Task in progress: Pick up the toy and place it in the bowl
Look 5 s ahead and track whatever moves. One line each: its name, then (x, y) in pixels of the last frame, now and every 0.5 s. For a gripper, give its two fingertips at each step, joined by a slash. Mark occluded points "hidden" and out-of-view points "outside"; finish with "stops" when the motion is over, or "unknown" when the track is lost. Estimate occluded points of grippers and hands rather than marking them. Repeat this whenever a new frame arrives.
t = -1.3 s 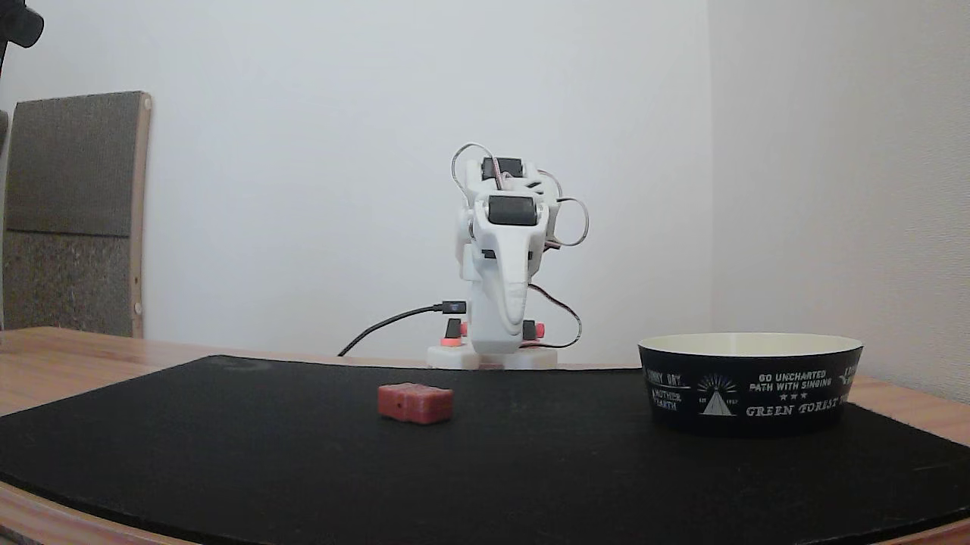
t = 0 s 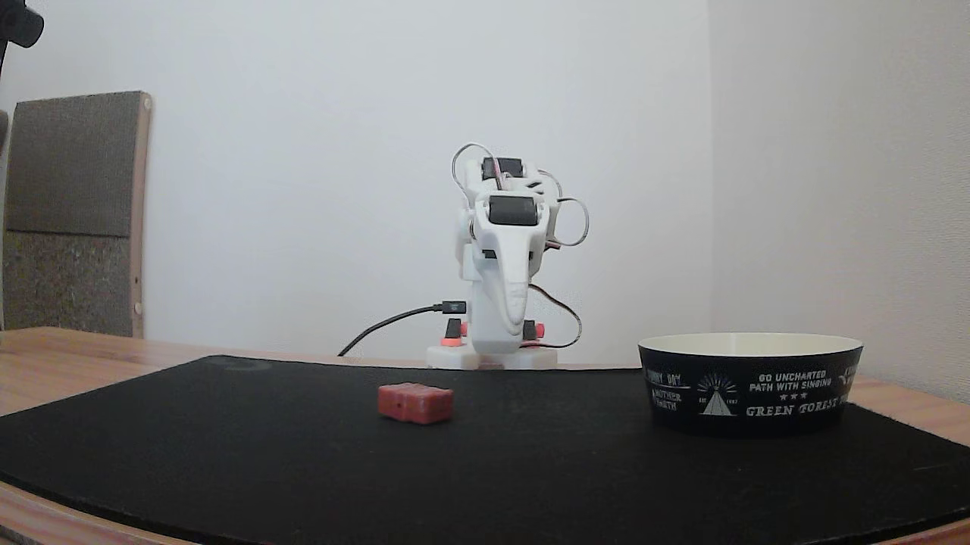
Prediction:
white robot gripper: (517, 321)/(514, 333) (517, 319)/(514, 333) (451, 255)/(476, 318) (382, 256)/(444, 325) (329, 369)/(430, 375) (352, 419)/(440, 403) (394, 415)/(433, 398) (477, 331)/(502, 329) (560, 246)/(570, 260) (643, 162)/(638, 191) (543, 294)/(538, 309)

